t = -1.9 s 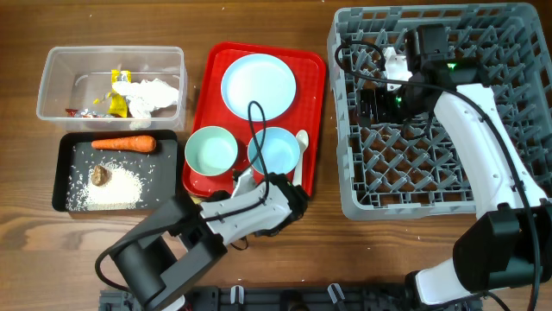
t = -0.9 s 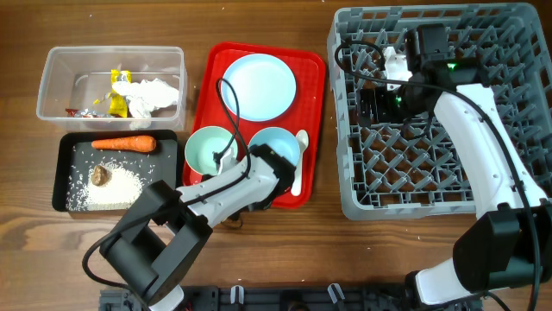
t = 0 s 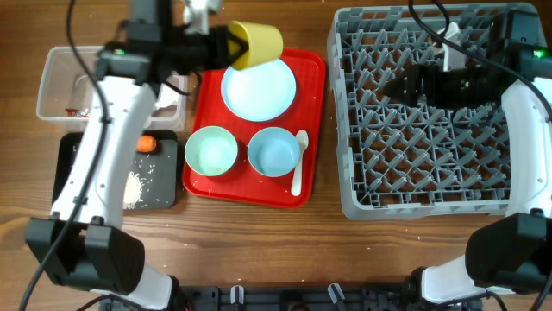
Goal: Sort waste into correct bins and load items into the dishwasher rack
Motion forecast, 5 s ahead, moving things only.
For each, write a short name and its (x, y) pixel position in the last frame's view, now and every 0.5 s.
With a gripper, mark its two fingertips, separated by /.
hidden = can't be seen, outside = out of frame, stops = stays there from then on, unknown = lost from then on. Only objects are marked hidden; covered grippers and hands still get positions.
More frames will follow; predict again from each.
yellow cup: (255, 45) (287, 52) (305, 59) (306, 60) (314, 64) (315, 65) (315, 63) (314, 62) (312, 62) (311, 64) (310, 67)
robot's left gripper: (248, 44)/(248, 44) (292, 57)/(292, 57) (310, 61)/(310, 61) (310, 62)/(310, 62) (320, 69)/(320, 69) stops
robot's right gripper: (382, 91)/(410, 93) (359, 98)/(363, 73) (337, 104)/(336, 66) (326, 96)/(322, 50) (321, 94)/(317, 50) (315, 90)/(312, 57) (316, 85)/(315, 56) (315, 86)/(313, 55) (316, 86)/(312, 55) (316, 90)/(311, 53) (318, 90)/(313, 54)

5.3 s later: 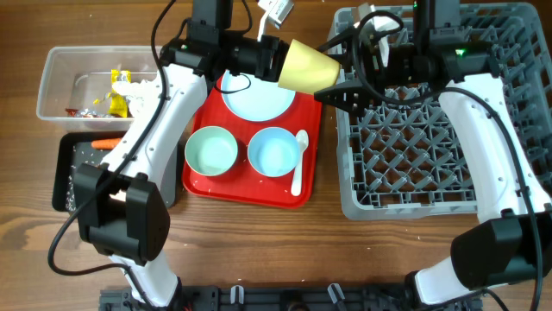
yellow cup: (309, 68) (310, 67) (311, 65) (312, 63) (321, 59) (331, 54) (348, 46) (373, 50) (405, 62) (411, 100) (412, 117)
robot's left gripper: (318, 69)/(318, 69) (318, 69)/(319, 69) (317, 69)/(318, 69) (313, 66)/(314, 66) (313, 66)/(314, 65) (308, 61)/(309, 61) (305, 61)/(306, 61) (301, 61)/(303, 60) (285, 76)/(285, 76) (276, 84)/(276, 84) (265, 91)/(265, 91)
robot's right gripper: (315, 95)/(311, 57) (313, 90)/(312, 61) (314, 88)/(313, 62) (323, 81)/(324, 57) (325, 80)/(326, 57) (339, 72)/(341, 51) (353, 54)/(365, 44) (378, 47)/(401, 47) (402, 68)/(431, 71) (408, 104)/(439, 109) (406, 114)/(437, 119)

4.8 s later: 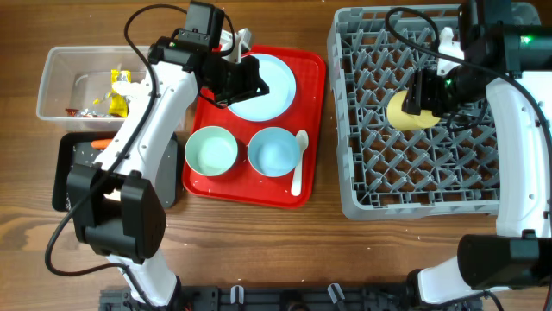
yellow cup: (411, 111) (412, 128) (409, 140) (407, 147) (404, 147) (401, 147) stops
robot's left gripper: (267, 90)/(267, 90) (264, 91)/(264, 91) (264, 92)/(264, 92) (259, 94)/(259, 94) (257, 95)/(257, 95) (256, 96)/(256, 96) (255, 96)/(255, 96) (247, 104)/(247, 103) (226, 111)/(226, 111) (234, 132)/(240, 131) (232, 146)/(238, 145)
robot's right gripper: (405, 108)/(436, 113) (404, 124)/(435, 129) (402, 140)/(432, 144) (398, 142)/(427, 146) (397, 145)/(425, 149) (397, 145)/(425, 149) (387, 146)/(431, 152) (364, 116)/(402, 122) (305, 128)/(343, 120) (297, 140)/(334, 131) (297, 139)/(335, 130)

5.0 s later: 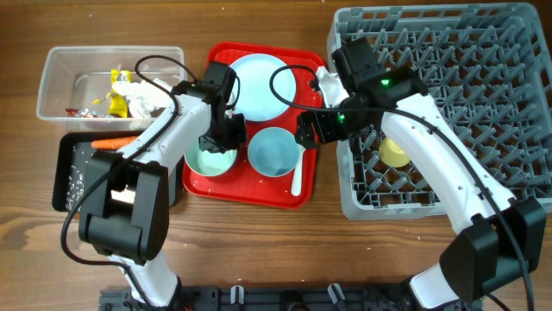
green bowl: (211, 150) (210, 150) (211, 150) (212, 150) (212, 150) (215, 141) (218, 138) (229, 129) (254, 133) (272, 135) (273, 134)
robot's left gripper: (232, 146)/(238, 145) (226, 133)/(236, 131) (178, 136)/(188, 132) (183, 152)/(192, 148) (186, 153)/(193, 150) (192, 153)/(192, 153) (190, 146)/(190, 146) (201, 138)/(201, 138) (240, 139)/(240, 139) (245, 139)/(245, 139) (246, 137)/(246, 137)
robot's right gripper: (297, 139)/(335, 130) (297, 139)/(335, 130) (298, 139)/(335, 130) (298, 139)/(335, 130) (297, 138)/(335, 129) (297, 137)/(335, 128) (297, 137)/(335, 128) (296, 128)/(330, 122) (286, 128)/(320, 120) (285, 130)/(312, 123) (290, 128)/(302, 124)

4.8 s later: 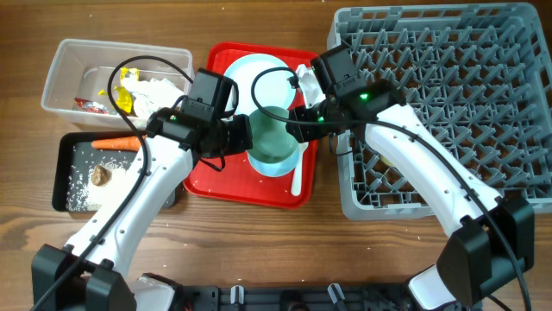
green bowl: (273, 135) (273, 133) (273, 127) (300, 89) (366, 7) (387, 13) (402, 25) (401, 34) (394, 39) (386, 56) (379, 70)
robot's left gripper: (245, 139)/(245, 139) (246, 137)/(247, 137) (247, 137)/(255, 135) (221, 123)/(237, 117) (214, 120)/(227, 115) (215, 117)/(226, 113) (215, 117)/(226, 113) (215, 117)/(226, 113) (215, 118)/(226, 113) (214, 118)/(225, 114) (212, 122)/(223, 117)
robot's right gripper: (289, 128)/(301, 124) (294, 126)/(295, 125) (295, 120)/(295, 120) (328, 82)/(328, 81) outside outside (414, 13)/(415, 13) (409, 23)/(409, 23) (393, 38)/(398, 31) (379, 48)/(389, 30) (358, 50)/(372, 28)

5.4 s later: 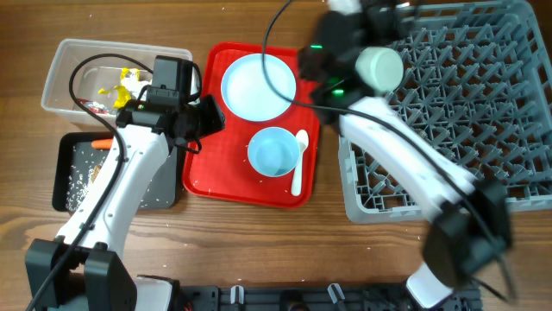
robot's left gripper: (209, 122)/(222, 117) (207, 122)/(223, 116) (207, 124)/(223, 118) (207, 127)/(222, 120) (207, 128)/(222, 122) (206, 128)/(222, 122) (201, 106)/(208, 105) (202, 136)/(202, 136) (184, 160)/(184, 160) (184, 172)/(185, 172) (186, 175)/(186, 175)
robot's right gripper: outside outside (410, 27)/(437, 31) (334, 98)/(351, 98) (341, 100)/(344, 100) (341, 89)/(343, 89) (318, 83)/(355, 86) (301, 107)/(314, 108) (296, 115)/(310, 115) stops

